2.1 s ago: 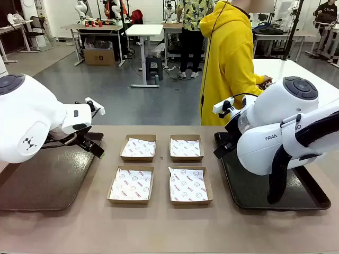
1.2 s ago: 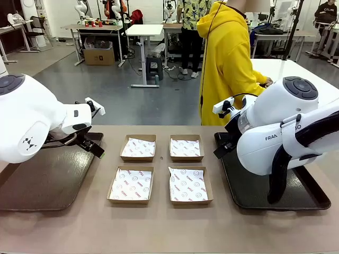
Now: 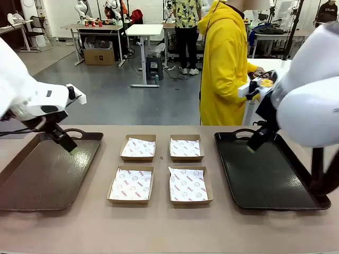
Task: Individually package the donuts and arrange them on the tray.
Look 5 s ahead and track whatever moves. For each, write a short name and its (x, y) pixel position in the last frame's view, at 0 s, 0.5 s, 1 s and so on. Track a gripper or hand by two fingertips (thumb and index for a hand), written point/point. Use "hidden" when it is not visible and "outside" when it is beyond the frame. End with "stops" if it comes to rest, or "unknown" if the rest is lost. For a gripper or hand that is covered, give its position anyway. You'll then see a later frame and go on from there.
small black serving tray: (273, 83) (263, 89) (237, 91) (203, 91) (176, 91) (169, 97) (165, 105) (161, 109) (161, 109) (165, 107) (169, 105)
yellow sprinkled donut: (265, 83) (251, 85) (222, 86) (187, 84) (163, 83) (157, 88) (153, 94) (146, 98) (146, 98) (151, 96) (155, 95)
red glazed donut: hidden (270, 90) (235, 93) (194, 92) (163, 90) (154, 96) (149, 104) (145, 110) (144, 109) (149, 108) (153, 105)
purple-striped chocolate donut: (261, 76) (257, 79) (237, 82) (208, 83) (187, 83) (183, 89) (182, 95) (175, 97) (175, 97) (180, 96) (183, 94)
chocolate sprinkled donut: hidden hidden (253, 89) (215, 91) (188, 92) (182, 98) (180, 105) (176, 110) (176, 109) (180, 108) (184, 105)
hand on the left: outside (251, 93)/(248, 97) (214, 90)/(210, 94) (173, 87)/(169, 91) (145, 85)/(141, 89) (137, 90)/(132, 94) (130, 96)/(126, 99) (122, 102)/(118, 106) (122, 102)/(118, 106) (128, 100)/(124, 104) (133, 99)/(129, 103)
hand on the right: (262, 71)/(265, 72) outside outside (224, 87)/(229, 89) (203, 88)/(209, 92) (202, 94)/(208, 98) (202, 101)/(208, 105) (196, 102)/(203, 107) (196, 102)/(203, 106) (200, 101)/(206, 105) (202, 100)/(209, 104)
robot's left gripper: (76, 153)/(60, 138) (61, 149)/(46, 132) (69, 146)/(54, 137) (54, 115)/(54, 129) (28, 114)/(31, 135) (16, 120)/(17, 140) stops
robot's right gripper: (268, 135)/(249, 150) (290, 129)/(270, 147) (279, 132)/(260, 142) (285, 123)/(282, 110) (301, 135)/(308, 111) (322, 150)/(326, 126) (320, 151)/(323, 127) (320, 151)/(323, 128) (320, 151)/(323, 128) (320, 151)/(323, 128) (315, 139)/(311, 115)

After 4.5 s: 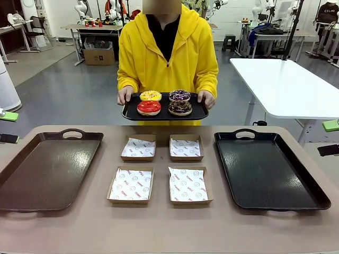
small black serving tray: (165, 107) (169, 105) (174, 103) (174, 100) stops
yellow sprinkled donut: (151, 96) (155, 95) (158, 93) (159, 92) stops
red glazed donut: (149, 108) (153, 105) (158, 102) (158, 99) stops
purple-striped chocolate donut: (180, 96) (183, 94) (186, 93) (187, 92) (185, 91) stops
chocolate sprinkled donut: (180, 108) (184, 105) (188, 103) (188, 100) (186, 98) stops
hand on the left: (128, 100)/(124, 104) (133, 99)/(129, 103) (137, 98)/(134, 102) stops
hand on the right: (200, 101)/(206, 105) (202, 100)/(209, 104) (205, 98)/(212, 103) (204, 98)/(212, 102) (204, 98)/(211, 101) (204, 98)/(211, 101) (205, 98)/(212, 101) (205, 97)/(211, 101) outside outside outside
robot's right gripper: (320, 151)/(323, 128) (315, 139)/(311, 115) (266, 96)/(246, 75) (245, 109)/(221, 99) (229, 122)/(206, 116) (226, 130)/(203, 125) (229, 131)/(206, 126) (225, 135)/(202, 133) (210, 141)/(188, 142) (209, 141)/(188, 142) (205, 149)/(195, 149)

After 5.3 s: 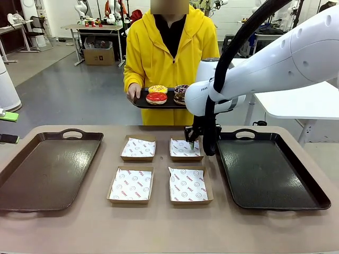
purple-striped chocolate donut: (184, 91) (184, 91) (184, 91) (183, 91) (183, 91) (184, 92) (184, 93) (183, 87) (183, 87) (188, 96) (194, 109)
paper-lined cardboard box: (186, 148) (185, 148) (186, 149) (188, 134) (197, 115) (197, 112) stops
hand on the left: (138, 97)/(133, 101) (138, 97)/(133, 101) (137, 98)/(133, 101) (136, 96)/(132, 101) (136, 96)/(132, 101) (153, 90)/(154, 91) (171, 84)/(177, 81) (178, 86)/(189, 84) (181, 89)/(194, 85) (182, 93)/(195, 88) (184, 97)/(195, 95)
robot's right gripper: (203, 149)/(196, 149) (202, 149)/(197, 149) (201, 148)/(200, 148) (205, 132)/(204, 132) (215, 112)/(215, 112) (213, 107)/(213, 107) stops

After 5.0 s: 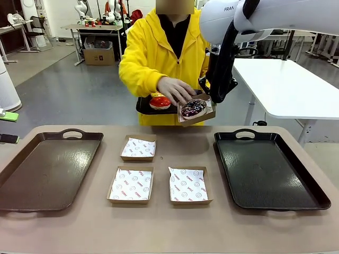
small black serving tray: (174, 102) (170, 104) (161, 104) (159, 104) (162, 103) (171, 102) (174, 101) stops
yellow sprinkled donut: (159, 94) (156, 96) (148, 95) (147, 96) (150, 94) (157, 93) (161, 92) stops
red glazed donut: (160, 103) (155, 105) (146, 105) (144, 105) (148, 104) (156, 103) (159, 102) stops
purple-striped chocolate donut: (194, 109) (194, 109) (204, 107) (244, 116) (253, 137) (251, 141) (251, 140) (251, 140) (251, 140) (249, 141) (243, 142)
chocolate sprinkled donut: hidden (184, 104) (174, 104) (173, 104) (176, 103) (184, 103) (188, 102) stops
paper-lined cardboard box: (197, 110) (197, 110) (207, 107) (249, 116) (259, 136) (256, 141) (256, 140) (256, 140) (256, 140) (255, 141) (248, 141)
hand on the left: (184, 97)/(195, 95) (133, 97)/(130, 105) (126, 100)/(122, 103) (124, 99)/(121, 103) (128, 98)/(124, 102) (135, 96)/(132, 100) (139, 95)/(136, 100) (142, 94)/(138, 99) stops
hand on the right: (204, 94)/(210, 99) (201, 96)/(207, 101) (194, 97)/(200, 102) (193, 101)/(199, 104) (197, 101)/(202, 103) (204, 100)/(209, 103) (207, 100)/(213, 103) (209, 99)/(215, 102) (209, 99)/(215, 102) (208, 99)/(215, 102) (206, 99)/(214, 102)
robot's left gripper: (17, 120)/(17, 140) (17, 120)/(17, 140) (26, 116)/(24, 135) (56, 92)/(40, 107) (97, 86)/(74, 94) (128, 109)/(105, 113) (139, 128)/(117, 128) (136, 135)/(115, 133) (136, 135)/(114, 133) (136, 135)/(114, 133) (134, 138)/(113, 137)
robot's right gripper: (214, 105)/(214, 105) (214, 105)/(214, 105) (223, 103)/(222, 103) (271, 111)/(271, 111) (277, 135)/(277, 135) (274, 139)/(274, 139) (274, 138)/(274, 138) (274, 138)/(274, 138) (274, 138)/(274, 138) (274, 138)/(274, 138) (265, 140)/(265, 140)

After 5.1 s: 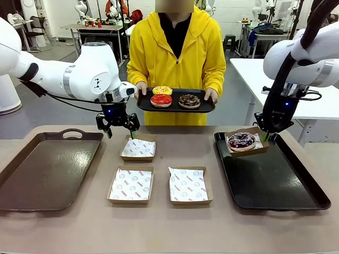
purple-striped chocolate donut: (242, 142) (238, 143) (235, 146) stops
paper-lined cardboard box: (246, 141) (243, 143) (239, 145) (239, 145) (239, 147) stops
paper-lined cardboard box: (139, 148) (139, 148) (139, 148) (139, 148) (139, 148) (139, 148) (138, 149) (138, 143) (137, 126) (139, 117) (138, 118)
hand on the left: (144, 94)/(138, 98) (144, 94)/(138, 98) (145, 95)/(139, 98) (145, 95)/(139, 98) (145, 94)/(140, 98) (146, 93)/(140, 97) (145, 93)/(139, 97) (145, 93)/(139, 97) (145, 92)/(138, 97) (147, 89)/(143, 93) (157, 87)/(169, 82)
robot's left gripper: (133, 138)/(111, 137) (133, 143)/(112, 142) (133, 143)/(112, 142) (133, 146)/(112, 145) (125, 149)/(123, 148) (124, 148)/(124, 148) (124, 148)/(124, 148) (124, 143)/(124, 143) (120, 122)/(120, 122) (123, 113)/(122, 113) (122, 114)/(122, 114)
robot's right gripper: (264, 140)/(264, 140) (260, 141)/(260, 141) (256, 144)/(255, 144) (255, 143)/(255, 143) (266, 141)/(246, 139) (263, 143)/(247, 141) (266, 141)/(244, 138) (271, 143)/(252, 136) (325, 140)/(317, 123) outside outside

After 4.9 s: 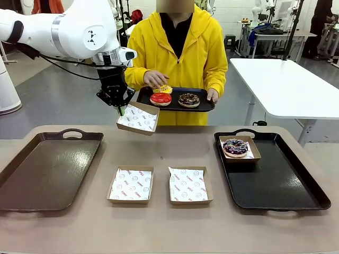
small black serving tray: (175, 99) (176, 102) (176, 102) (175, 102) (175, 101) (173, 101) (165, 103) (162, 103) (163, 102) (171, 102) (176, 102)
yellow sprinkled donut: (163, 90) (163, 93) (157, 85) (150, 99) (139, 120) (141, 122) (141, 122) (119, 117) (81, 117) (65, 130) (66, 133)
red glazed donut: (160, 99) (162, 103) (161, 103) (160, 102) (161, 101) (158, 102) (150, 103) (147, 103) (148, 102) (156, 102) (160, 101)
chocolate sprinkled donut: (189, 101) (190, 103) (189, 104) (188, 103) (189, 102) (186, 102) (178, 103) (175, 103) (177, 102) (185, 102) (189, 102)
paper-lined cardboard box: (138, 118) (138, 118) (138, 118) (138, 118) (138, 119) (138, 120) (138, 120) (115, 114) (77, 113) (61, 126) (61, 129)
hand on the left: (157, 85)/(168, 79) (156, 95)/(172, 93) (150, 88)/(167, 83) (140, 102)/(164, 97) (125, 119)/(154, 117) (144, 98)/(153, 94) (130, 97)/(127, 102) (127, 99)/(122, 101) (128, 99)/(123, 102) (137, 98)/(132, 102) (141, 97)/(136, 101)
hand on the right: (209, 99)/(215, 102) (209, 101)/(215, 103) (209, 102)/(214, 104) (208, 101)/(213, 103) (207, 99)/(213, 101) (205, 99)/(210, 102) (198, 102)/(204, 104) (195, 102)/(201, 104) (197, 101)/(203, 103) (204, 101)/(211, 103) (208, 101)/(215, 103)
robot's left gripper: (122, 114)/(122, 114) (122, 114)/(122, 114) (122, 114)/(122, 114) (122, 114)/(122, 114) (122, 114)/(122, 114) (122, 114)/(122, 114) (122, 114)/(122, 114) (104, 109)/(104, 109) (60, 106)/(60, 106) (44, 120)/(44, 120) (45, 123)/(45, 123)
robot's right gripper: outside outside outside outside outside outside outside (332, 133)/(334, 112) (283, 130)/(273, 113) (250, 158)/(234, 149) (248, 162)/(231, 153)

